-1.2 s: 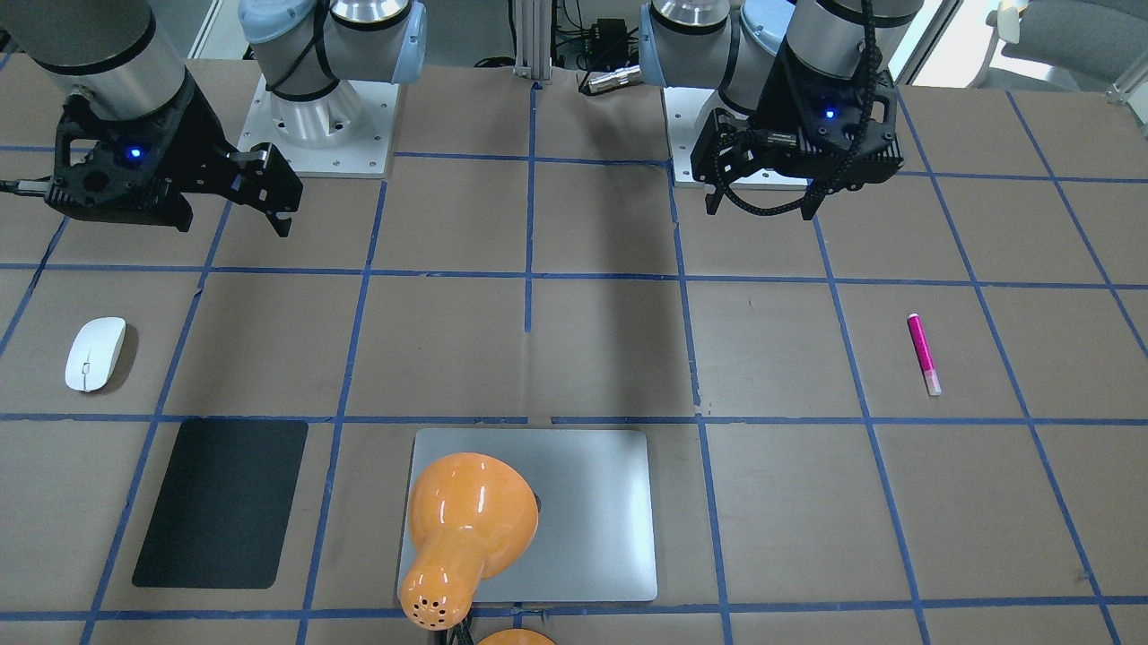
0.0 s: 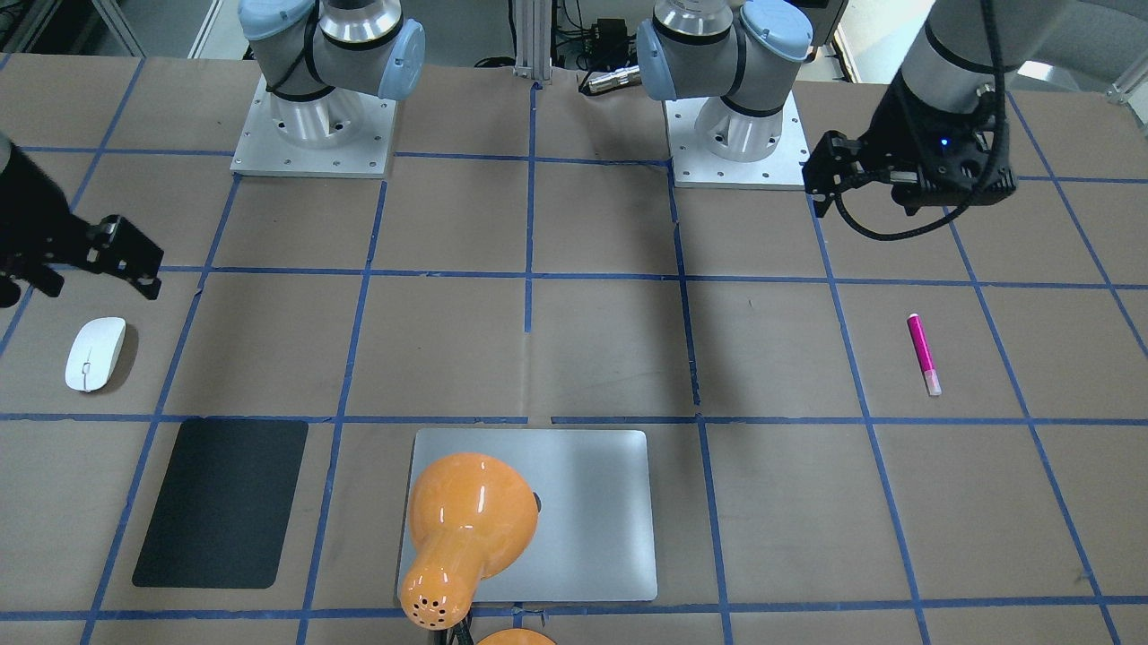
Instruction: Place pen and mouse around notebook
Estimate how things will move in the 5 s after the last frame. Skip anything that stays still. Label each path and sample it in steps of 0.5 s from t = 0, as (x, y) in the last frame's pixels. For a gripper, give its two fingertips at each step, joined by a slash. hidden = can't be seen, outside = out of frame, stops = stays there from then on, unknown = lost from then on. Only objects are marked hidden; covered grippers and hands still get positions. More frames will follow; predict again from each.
pink pen: (924, 355) (924, 355) (924, 355) (924, 355) (924, 355) (924, 355) (902, 339) (787, 337) (672, 336) (562, 335) (545, 333)
white computer mouse: (95, 353) (95, 353) (95, 353) (95, 353) (95, 353) (95, 353) (95, 353) (89, 357) (83, 362) (80, 369) (137, 436)
robot's left gripper: (903, 211)/(822, 212) (988, 292)/(917, 285) (970, 333)/(913, 325) (960, 349)/(908, 342) (943, 353)/(909, 348) (927, 350)/(918, 349) (886, 328)/(877, 330) (773, 314)/(765, 320) (637, 320)/(632, 328) (550, 326)/(547, 335) (526, 323)/(523, 332)
robot's right gripper: (154, 294)/(64, 291) (63, 376)/outside (86, 395)/(14, 399) (111, 385)/(44, 387) (123, 373)/(58, 374) (124, 374)/(59, 375) (125, 374)/(63, 376) (116, 374)/(75, 374) (110, 374)/(70, 374) (95, 400)/(53, 399) (147, 459)/(104, 455)

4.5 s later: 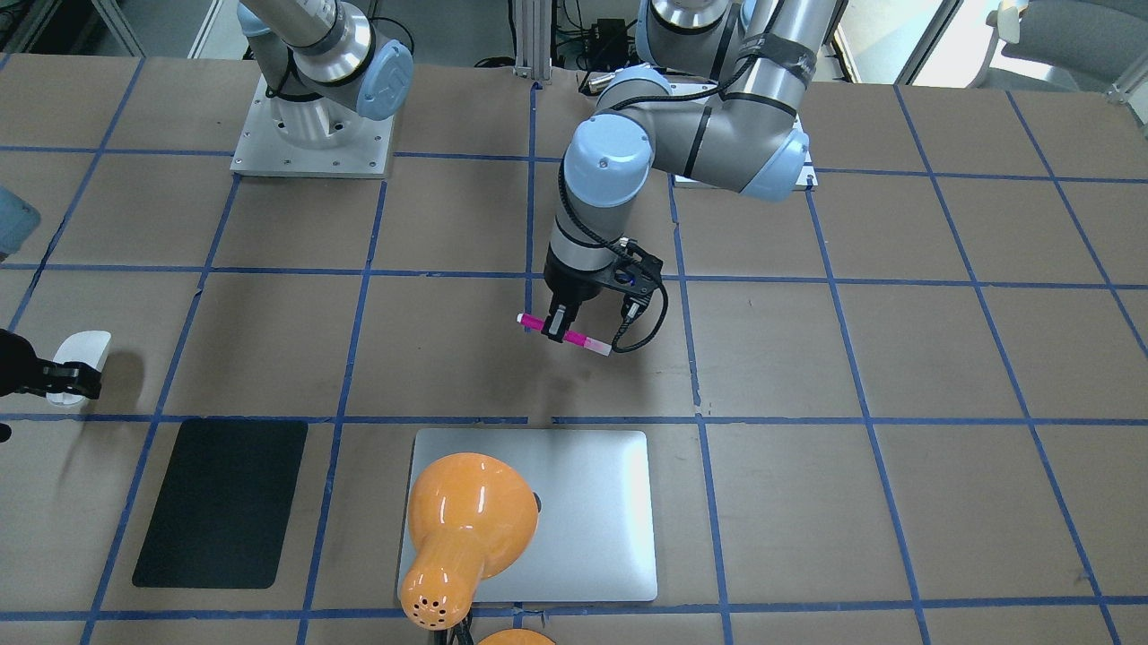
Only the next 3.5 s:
pink pen: (563, 335) (546, 333) (529, 332) stops
white computer mouse: (77, 366) (134, 432) (191, 499) (206, 511) (212, 511) stops
robot's left gripper: (553, 327)/(550, 336) (526, 323)/(523, 332) (524, 321)/(517, 343) (542, 306)/(506, 349) (620, 264)/(557, 289) (728, 224)/(649, 220) (793, 213)/(712, 208) (806, 216)/(723, 213)
robot's right gripper: (95, 397)/(53, 396) (144, 455)/(101, 452) (206, 528)/(163, 523) (226, 532)/(184, 526) (232, 529)/(165, 521) (203, 469)/(125, 458) (229, 323)/(145, 303) (279, 215)/(194, 196)

